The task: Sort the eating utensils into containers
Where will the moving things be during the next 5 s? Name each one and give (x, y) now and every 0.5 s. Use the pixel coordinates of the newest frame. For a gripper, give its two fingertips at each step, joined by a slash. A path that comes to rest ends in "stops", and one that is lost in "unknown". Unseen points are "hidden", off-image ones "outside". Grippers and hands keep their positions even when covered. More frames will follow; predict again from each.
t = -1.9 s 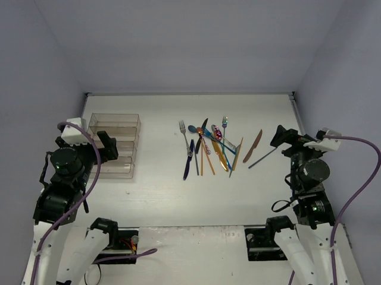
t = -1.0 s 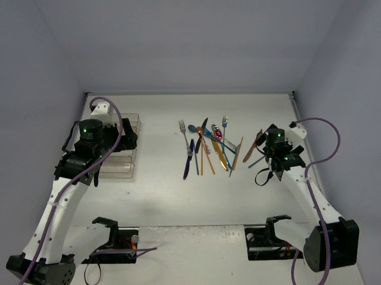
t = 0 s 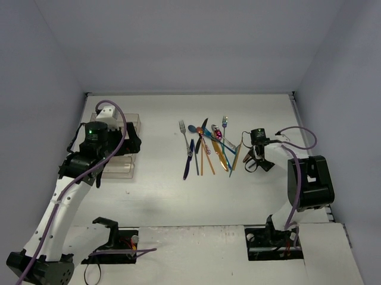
dark blue chopstick: (263, 158) (262, 158) (248, 143) (205, 132) (183, 138) (176, 137) (170, 140) (139, 154) (112, 166) (112, 169) (113, 170)
robot's left gripper: (118, 143)/(141, 141) (119, 143)/(141, 141) (127, 143)/(148, 142) (148, 130)/(165, 126) (158, 124)/(172, 118) (169, 125)/(175, 122) (164, 129)/(166, 128) (109, 142)/(110, 140) (94, 162)/(95, 160) (94, 173)/(97, 160) (91, 168)/(101, 149)
robot's right gripper: (257, 158)/(266, 167) (260, 159)/(262, 160) (255, 148)/(257, 149) (207, 136)/(209, 135) (184, 140)/(186, 139) (177, 141)/(179, 140) (169, 146)/(181, 136) (185, 156)/(201, 146) (203, 153)/(220, 146) (210, 151)/(228, 147) (211, 155)/(226, 153)

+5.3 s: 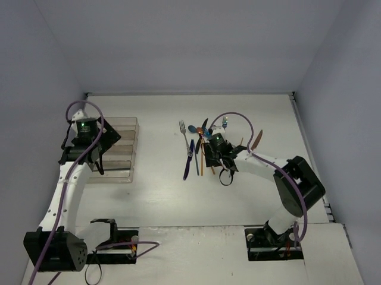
orange chopstick: (209, 160) (204, 156) (195, 150) (188, 147) (186, 148) (164, 151) (129, 157) (113, 164) (110, 172) stops
robot's left gripper: (101, 149)/(117, 135) (131, 147)/(151, 143) (160, 145)/(179, 142) (172, 140)/(184, 137) (184, 139)/(185, 138) (167, 139)/(168, 138) (118, 149)/(119, 148) (98, 162)/(99, 160) (94, 172)/(95, 169) (93, 177)/(98, 159) (111, 146)/(128, 136)
robot's right gripper: (208, 161)/(218, 159) (208, 160)/(209, 160) (195, 152)/(197, 151) (188, 151)/(189, 150) (187, 152)/(189, 151) (186, 156)/(201, 149) (204, 154)/(220, 150) (209, 158)/(225, 155) (209, 159)/(225, 157) (211, 162)/(227, 160) (203, 161)/(216, 160)

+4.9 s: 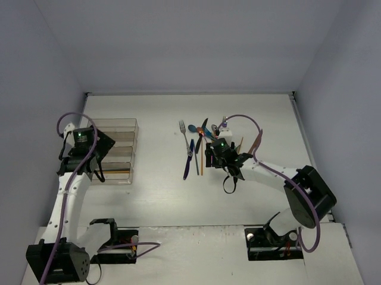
orange chopstick: (202, 159) (204, 158) (207, 156) (206, 154) (200, 153) (193, 151) (158, 149) (111, 164) (110, 178) stops
robot's left gripper: (98, 156)/(110, 141) (129, 148)/(148, 144) (143, 150)/(162, 148) (171, 144)/(186, 141) (188, 140)/(200, 137) (194, 140)/(195, 139) (150, 140)/(151, 138) (93, 158)/(94, 156) (95, 173)/(97, 167) (92, 169)/(102, 153) (126, 151)/(143, 144)
robot's right gripper: (208, 160)/(222, 159) (201, 163)/(210, 162) (207, 162)/(208, 162) (205, 152)/(206, 152) (198, 155)/(200, 155) (194, 155)/(198, 153) (191, 159)/(205, 152) (193, 162)/(207, 155) (194, 164)/(209, 158) (190, 164)/(204, 160) (195, 164)/(202, 163)

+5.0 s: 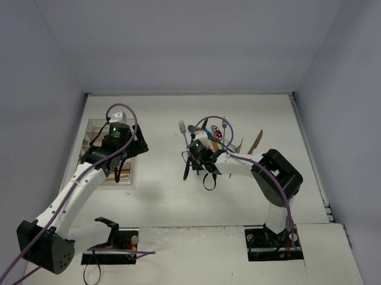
dark blue chopstick: (196, 160) (198, 156) (196, 152) (194, 148) (181, 147) (140, 152) (111, 168) stops
robot's left gripper: (128, 150)/(145, 144) (152, 150)/(169, 147) (174, 139)/(189, 135) (189, 138)/(194, 136) (184, 138)/(186, 137) (123, 149)/(125, 148) (90, 166)/(90, 164) (93, 178)/(96, 165) (98, 154)/(111, 141) (135, 146)/(153, 143) (141, 145)/(159, 144)
robot's right gripper: (195, 164)/(201, 163) (200, 161)/(202, 161) (198, 154)/(200, 153) (195, 155)/(196, 154) (190, 157)/(203, 151) (198, 157)/(214, 152) (207, 158)/(223, 155) (210, 159)/(226, 156) (223, 151)/(235, 152) (233, 156)/(238, 157) (235, 161)/(238, 162)

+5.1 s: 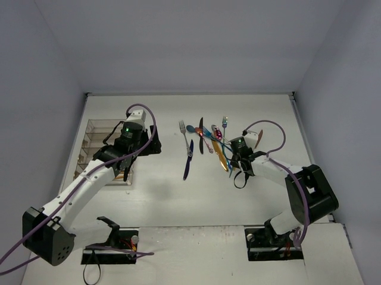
orange chopstick: (238, 154) hidden hidden (236, 136) (207, 149) (200, 146) (184, 147) (138, 151) (111, 168) (111, 175) (111, 175)
robot's left gripper: (142, 146)/(160, 144) (145, 147)/(163, 145) (149, 148)/(166, 147) (170, 141)/(187, 141) (194, 141)/(209, 142) (200, 140)/(204, 140) (192, 143)/(194, 143) (124, 146)/(125, 144) (98, 166)/(98, 164) (95, 174)/(96, 167) (97, 162)/(102, 155)
robot's right gripper: (235, 161)/(238, 162) (234, 161)/(237, 162) (237, 161)/(239, 161) (234, 148)/(236, 148) (207, 156)/(208, 155) (201, 157)/(203, 156) (195, 159)/(206, 152) (197, 160)/(210, 153) (200, 162)/(212, 155) (203, 162)/(217, 156) (213, 154)/(222, 153)

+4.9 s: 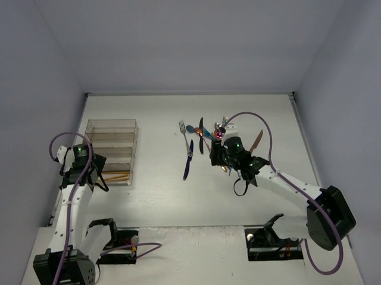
orange chopstick: hidden hidden hidden hidden hidden (219, 153) (206, 156) (201, 151) (196, 150) (191, 149) (146, 148)
robot's left gripper: (96, 167)/(100, 159) (126, 144)/(134, 141) (140, 145)/(148, 143) (142, 148)/(150, 146) (143, 149)/(151, 147) (155, 149)/(163, 147) (178, 143)/(186, 142) (188, 145)/(195, 144) (193, 145)/(198, 143) (192, 145)/(194, 144) (126, 147)/(127, 145)
robot's right gripper: (210, 156)/(220, 154) (221, 156)/(226, 156) (222, 158)/(225, 157) (222, 157)/(225, 157) (217, 158)/(219, 157) (219, 154)/(221, 154) (210, 165)/(212, 164) (204, 160)/(206, 159) (200, 158)/(202, 157) (195, 159)/(202, 156) (199, 161)/(208, 157)

